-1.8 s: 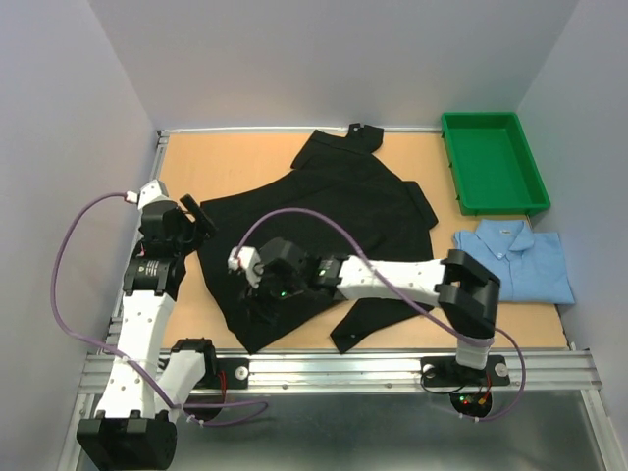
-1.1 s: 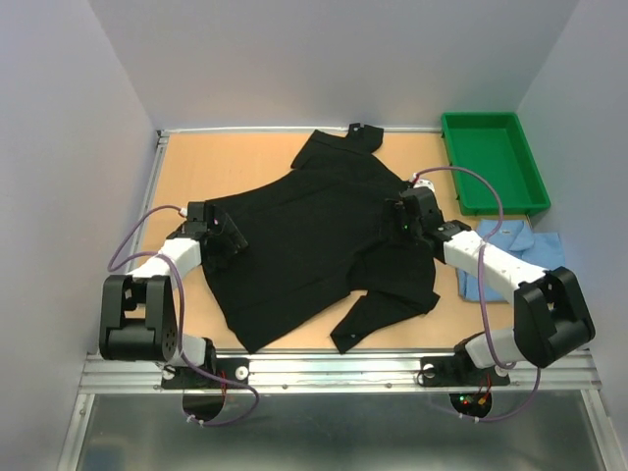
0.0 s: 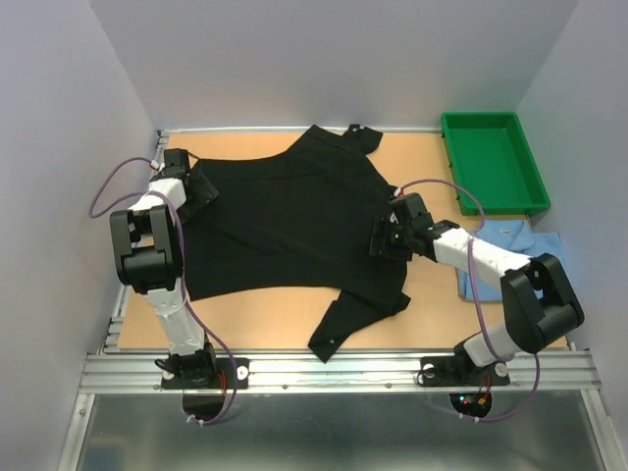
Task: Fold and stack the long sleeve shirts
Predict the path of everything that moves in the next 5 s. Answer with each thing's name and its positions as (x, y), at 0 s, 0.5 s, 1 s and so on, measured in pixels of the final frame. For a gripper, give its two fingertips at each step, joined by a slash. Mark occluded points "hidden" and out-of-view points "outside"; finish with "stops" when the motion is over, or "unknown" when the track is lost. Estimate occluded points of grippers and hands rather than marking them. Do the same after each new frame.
black long sleeve shirt: (302, 227) (302, 227) (302, 227) (311, 237) (311, 237) (311, 237) (311, 237) (312, 236) (313, 236) (314, 234) (316, 231)
robot's left gripper: (193, 217)/(213, 202) (201, 252)/(223, 235) (209, 265)/(231, 249) (211, 274)/(233, 257) (211, 220)/(234, 206) (229, 217)/(251, 206) (231, 216)/(254, 206) (231, 217)/(253, 207) (231, 221)/(253, 210) (213, 208)/(238, 195) (218, 267)/(242, 253)
robot's right gripper: (365, 251)/(386, 255) (387, 208)/(397, 210) (380, 212)/(389, 215) (396, 235)/(410, 240) (380, 160)/(394, 161) (354, 171)/(365, 171) (345, 165)/(356, 166) (361, 158)/(371, 161) (381, 151)/(393, 156) (397, 160)/(410, 165) (399, 249)/(411, 253)

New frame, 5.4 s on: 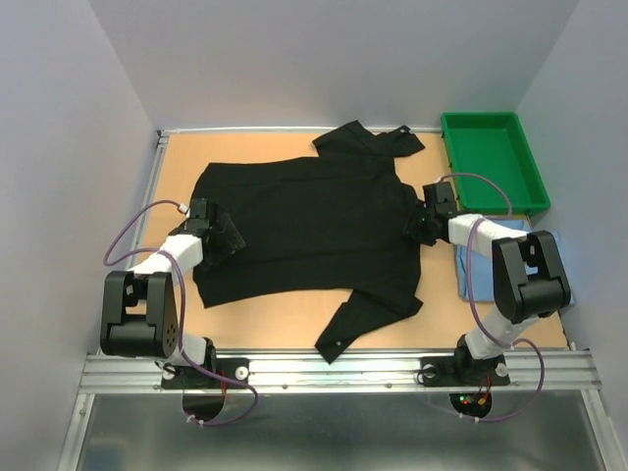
robot's left gripper: (218, 263)/(241, 248) (200, 275)/(221, 254) (213, 301)/(225, 279) (207, 289)/(221, 271) (203, 265)/(217, 251) (196, 272)/(211, 254) (199, 293)/(212, 276) (202, 284)/(212, 273) (211, 275)/(214, 272) (214, 282)/(214, 282) (212, 278)/(212, 278)
robot's right gripper: (405, 234)/(416, 239) (408, 219)/(433, 231) (408, 239)/(433, 251) (407, 256)/(423, 263) (408, 253)/(416, 257) (405, 232)/(424, 242) (405, 239)/(425, 250) (408, 248)/(429, 258) (410, 249)/(431, 260) (413, 264)/(433, 274) (408, 281)/(422, 288)

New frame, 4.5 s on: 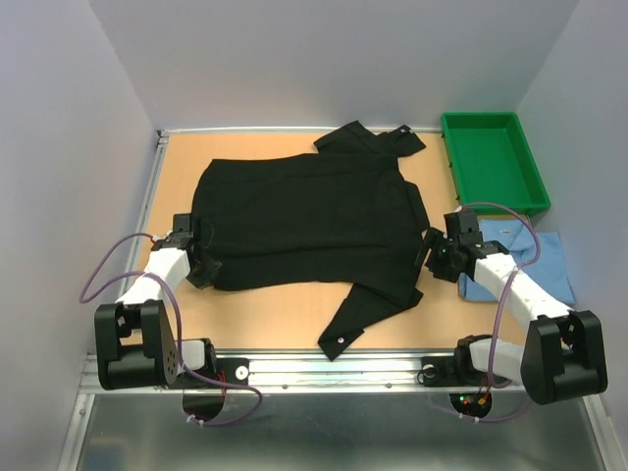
robot's left gripper: (214, 282)/(214, 282) (212, 278)/(212, 278) (212, 279)/(212, 279) (208, 276)/(208, 276) (203, 266)/(203, 266) (205, 257)/(205, 257) (195, 252)/(205, 244) (186, 236)/(204, 216) (227, 272)/(244, 254) (237, 257)/(253, 241) (236, 234)/(253, 218)
robot's right gripper: (413, 264)/(433, 274) (408, 281)/(422, 288) (407, 283)/(409, 284) (414, 272)/(414, 272) (417, 239)/(417, 239) (410, 231)/(410, 231) (406, 225)/(407, 225) (399, 200)/(417, 205) (373, 229)/(395, 230) (369, 239)/(390, 238) (368, 242)/(390, 241)

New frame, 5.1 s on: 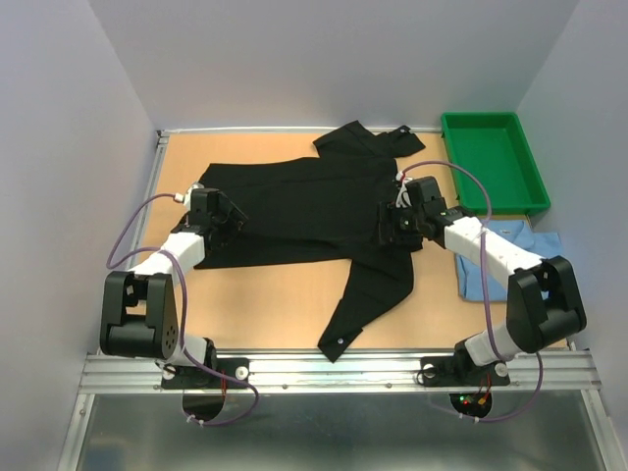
robot's left gripper: (231, 236)/(247, 220) (228, 246)/(245, 230) (218, 229)/(242, 216) (225, 232)/(250, 222) (230, 235)/(255, 227) (231, 242)/(256, 233) (232, 252)/(254, 238) (230, 255)/(250, 238) (223, 250)/(245, 234) (330, 246)/(356, 259) (376, 276)/(390, 295)
robot's right gripper: (370, 240)/(392, 238) (387, 234)/(412, 237) (390, 291)/(414, 299) (387, 294)/(387, 294) (371, 220)/(371, 220) (367, 199)/(375, 203) (378, 201)/(395, 209) (399, 236)/(407, 242) (406, 239)/(420, 248) (408, 243)/(433, 256) (430, 223)/(458, 239)

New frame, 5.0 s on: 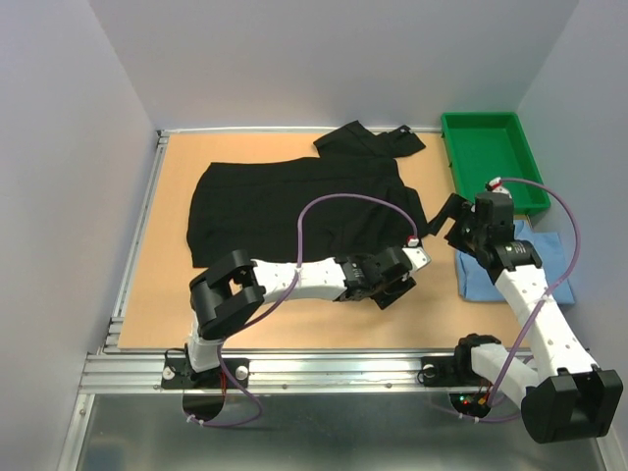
robot's left gripper: (376, 277)/(390, 296) (373, 280)/(384, 298) (372, 282)/(378, 292) (361, 273)/(361, 273) (332, 213)/(332, 213) (280, 190)/(280, 190) (256, 175)/(256, 175) (255, 146)/(255, 146) (283, 120)/(283, 120) (302, 101)/(302, 101) (306, 97)/(306, 97)
robot's right gripper: (430, 224)/(459, 239) (435, 223)/(464, 240) (436, 224)/(465, 240) (436, 223)/(465, 240) (432, 226)/(461, 240) (408, 234)/(434, 245) (396, 236)/(419, 247) (390, 235)/(413, 245) (389, 231)/(411, 240) (390, 226)/(411, 235) (391, 222)/(413, 231)

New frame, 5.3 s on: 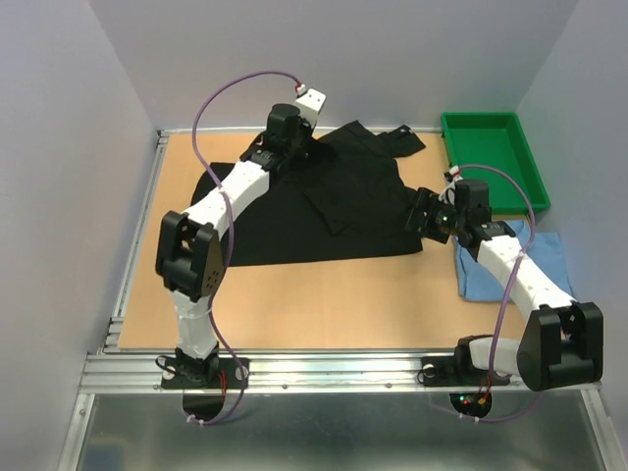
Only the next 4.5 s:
robot's left gripper: (303, 136)/(303, 136) (293, 184)/(293, 184) (274, 236)/(299, 240) (278, 263)/(294, 255) (280, 264)/(293, 257) (284, 260)/(292, 256) (289, 256)/(289, 256) (264, 240)/(264, 240) (226, 232)/(226, 232) (226, 221)/(226, 221)
robot's right gripper: (392, 222)/(413, 230) (391, 226)/(413, 235) (391, 226)/(412, 235) (389, 232)/(410, 241) (390, 236)/(411, 244) stops

